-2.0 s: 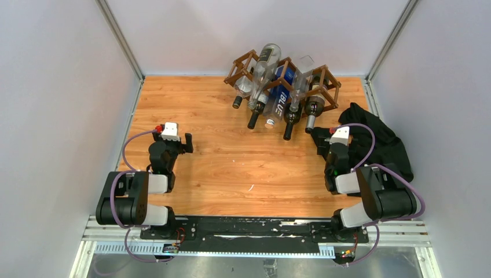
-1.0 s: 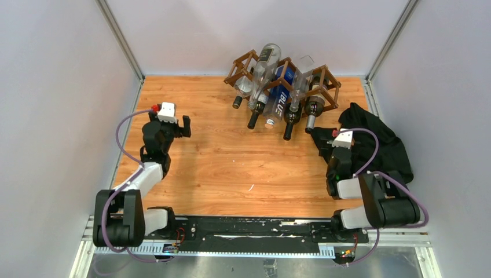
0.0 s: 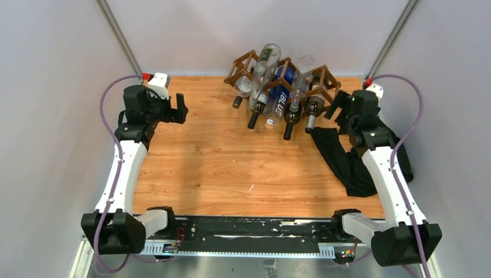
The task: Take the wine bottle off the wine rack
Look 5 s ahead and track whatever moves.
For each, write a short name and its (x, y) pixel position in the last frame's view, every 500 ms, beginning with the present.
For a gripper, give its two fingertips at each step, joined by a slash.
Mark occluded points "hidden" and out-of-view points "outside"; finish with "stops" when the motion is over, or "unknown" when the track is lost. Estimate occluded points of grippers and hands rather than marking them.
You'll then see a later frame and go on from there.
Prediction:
clear wine bottle with dark label: (263, 73) (263, 73) (263, 73) (263, 73) (263, 74) (263, 76) (261, 87) (244, 108) (212, 141) (196, 154) (196, 156)
robot's left gripper: (165, 104)/(187, 109) (167, 108)/(188, 111) (171, 113)/(192, 118) (175, 116)/(195, 121) (178, 118)/(197, 125) (179, 116)/(197, 125) (185, 110)/(203, 124) (187, 112)/(200, 138) (195, 133)/(199, 158) (200, 139)/(200, 162) (203, 142)/(201, 163)
robot's right gripper: (331, 110)/(353, 120) (292, 91)/(317, 97) (250, 97)/(272, 99) (243, 98)/(263, 101) (251, 97)/(260, 99) (249, 102)/(259, 104) (257, 113)/(267, 116) (244, 145)/(254, 144) (224, 174)/(232, 169) (212, 185)/(220, 179) (209, 181)/(221, 171)

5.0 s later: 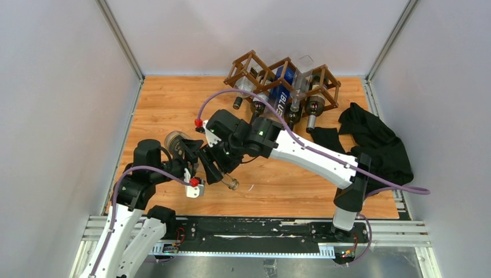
clear wine bottle with dark label: (196, 156) (197, 142) (200, 124) (199, 115) (198, 113) (199, 124) (205, 126) (209, 127) (213, 124) (211, 119) (202, 97)
robot's left gripper: (203, 142)/(201, 163) (200, 131)/(209, 153) (201, 115)/(216, 130) (205, 114)/(219, 123) (203, 112)/(217, 121) (199, 109)/(215, 118) (201, 103)/(209, 108) (204, 101)/(210, 105) (208, 99)/(214, 102) (205, 97)/(211, 98) (189, 73)/(196, 75)
robot's right gripper: (209, 182)/(221, 172) (231, 142)/(251, 129) (232, 152)/(251, 139) (206, 154)/(223, 137) (190, 146)/(210, 131) (196, 153)/(215, 137) (206, 158)/(223, 142) (208, 159)/(225, 143) (214, 159)/(232, 144) (211, 159)/(230, 145) (216, 176)/(233, 161)

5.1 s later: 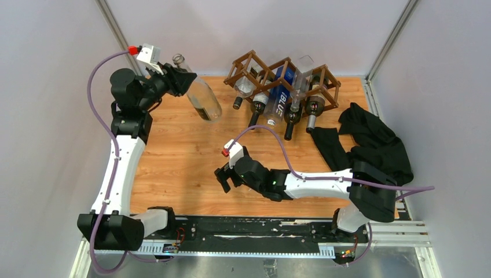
clear wine bottle with dark label: (200, 94) (201, 93) (201, 91) (204, 81) stops
plain clear glass bottle: (301, 81) (301, 81) (301, 81) (301, 81) (301, 81) (301, 81) (300, 79) (289, 82) (262, 101) (228, 133) (217, 145)
robot's left gripper: (188, 70)/(196, 72) (191, 73)/(198, 76) (196, 71)/(204, 74) (201, 61)/(208, 64) (203, 61)/(209, 64) (194, 47)/(212, 56) (181, 62)/(200, 74) (185, 88)/(201, 102) (197, 103)/(207, 127) (212, 120)/(215, 146) (214, 135)/(216, 162)
robot's right gripper: (218, 178)/(234, 163) (227, 163)/(246, 150) (254, 119)/(278, 115) (274, 102)/(296, 106) (285, 98)/(304, 104) (287, 99)/(303, 105) (290, 100)/(296, 102) (289, 100)/(295, 103) (263, 121)/(270, 122) (240, 145)/(247, 144) (223, 156)/(230, 153)

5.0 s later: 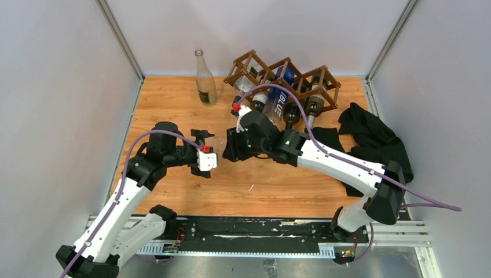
plain clear glass bottle: (217, 144) (210, 153) (210, 150) (214, 147) (222, 145) (225, 151) (227, 158) (227, 160) (213, 138) (198, 117) (189, 106)
robot's left gripper: (214, 135)/(216, 162) (214, 147)/(213, 165) (214, 144)/(217, 161) (218, 135)/(226, 148) (226, 134)/(232, 146) (231, 140)/(234, 153) (228, 131)/(233, 149) (229, 134)/(232, 141) (216, 117)/(221, 122) (194, 90)/(201, 94) (186, 83)/(192, 86)
robot's right gripper: (223, 156)/(230, 153) (215, 166)/(221, 163) (217, 164)/(235, 153) (231, 165)/(247, 153) (218, 171)/(231, 156) (217, 179)/(224, 166) (221, 185)/(227, 172) (222, 187)/(229, 173) (226, 179)/(238, 162) (242, 174)/(259, 162) (274, 183)/(294, 175)

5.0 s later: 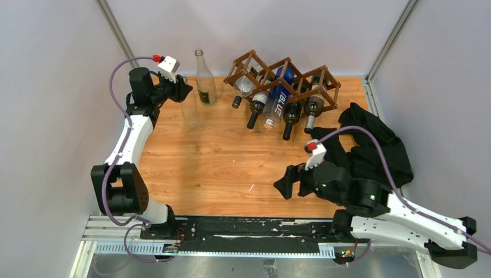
clear bottle with black and gold label: (245, 84) (245, 84) (245, 84) (245, 84) (245, 84) (244, 86) (242, 94) (242, 107) (237, 127) (224, 166) (211, 208)
robot's left gripper: (186, 83)/(192, 86) (183, 82)/(189, 85) (177, 84)/(195, 92) (169, 83)/(189, 90) (169, 100)/(188, 106) (169, 108)/(188, 117) (171, 114)/(190, 123) (174, 112)/(192, 123) (179, 114)/(195, 125) (185, 117)/(196, 126) (189, 127)/(200, 144)
robot's right gripper: (275, 183)/(294, 175) (285, 172)/(308, 168) (261, 127)/(285, 129) (234, 104)/(254, 107) (232, 102)/(247, 105) (237, 102)/(240, 103) (234, 113)/(239, 114) (238, 132)/(243, 133) (243, 136)/(249, 138) (244, 135)/(244, 135) (225, 182)/(238, 172)

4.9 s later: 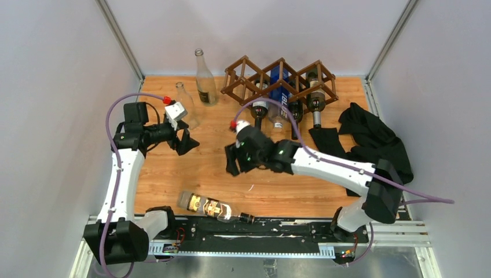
clear bottle with black and gold label: (212, 207) (209, 211) (207, 211) (210, 205) (225, 194) (233, 191) (236, 188) (237, 183) (235, 180) (232, 177) (232, 164)
robot's left gripper: (189, 126)/(200, 143) (188, 130)/(199, 147) (186, 129)/(199, 146) (185, 128)/(198, 146) (200, 147)/(204, 172) (218, 169)/(214, 194) (222, 167)/(217, 193) (221, 159)/(221, 186) (224, 163)/(222, 188) (225, 170)/(222, 190) (229, 155)/(233, 172)
robot's right gripper: (227, 171)/(239, 164) (223, 222)/(231, 205) (220, 231)/(225, 211) (222, 218)/(229, 202) (237, 211)/(244, 195) (240, 205)/(247, 189) (242, 203)/(249, 186) (242, 197)/(249, 180) (240, 195)/(246, 177) (241, 196)/(247, 177) (239, 164)/(254, 140)

